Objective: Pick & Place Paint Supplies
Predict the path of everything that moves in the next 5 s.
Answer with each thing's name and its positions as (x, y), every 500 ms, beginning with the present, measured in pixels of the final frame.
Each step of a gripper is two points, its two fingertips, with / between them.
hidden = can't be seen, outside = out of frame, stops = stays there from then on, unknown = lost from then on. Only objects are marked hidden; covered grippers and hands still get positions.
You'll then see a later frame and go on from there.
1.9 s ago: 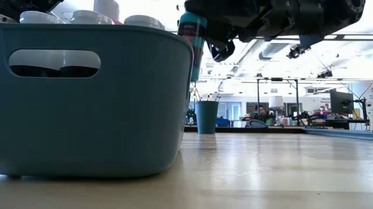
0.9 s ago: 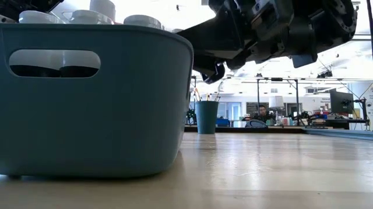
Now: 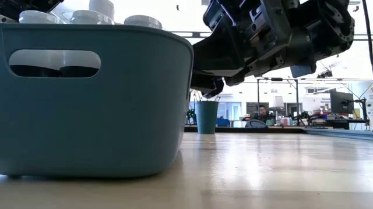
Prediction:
robot's left gripper: (88, 55)/(88, 55) (87, 55)/(87, 55) (86, 56)/(86, 56) (86, 56)/(86, 56) (86, 56)/(86, 56) (86, 56)/(86, 56) (85, 57)/(85, 57) (85, 58)/(85, 58) (85, 59)/(85, 59) (85, 58)/(85, 58) (77, 56)/(77, 56)
robot's right gripper: (165, 64)/(161, 75) (175, 25)/(164, 45) (212, 29)/(204, 43) (206, 69)/(206, 69) (199, 69)/(199, 69) (171, 72)/(171, 72) (170, 73)/(170, 73) (173, 51)/(173, 51) (176, 62)/(176, 62) (190, 33)/(190, 33) (215, 28)/(215, 28)

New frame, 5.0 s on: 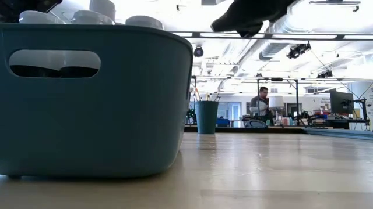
robot's left gripper: (77, 56)/(77, 56) (92, 40)/(92, 40) (88, 23)/(88, 23) (75, 22)/(75, 22) (63, 8)/(63, 8) (50, 9)/(50, 9) (40, 26)/(40, 26) (38, 27)/(38, 27) (40, 28)/(40, 28) (46, 31)/(46, 31) (48, 29)/(48, 29)
robot's right gripper: (215, 28)/(215, 28) (238, 17)/(238, 17) (272, 7)/(272, 7) outside outside outside outside outside outside (338, 17)/(337, 17) (329, 31)/(328, 31)

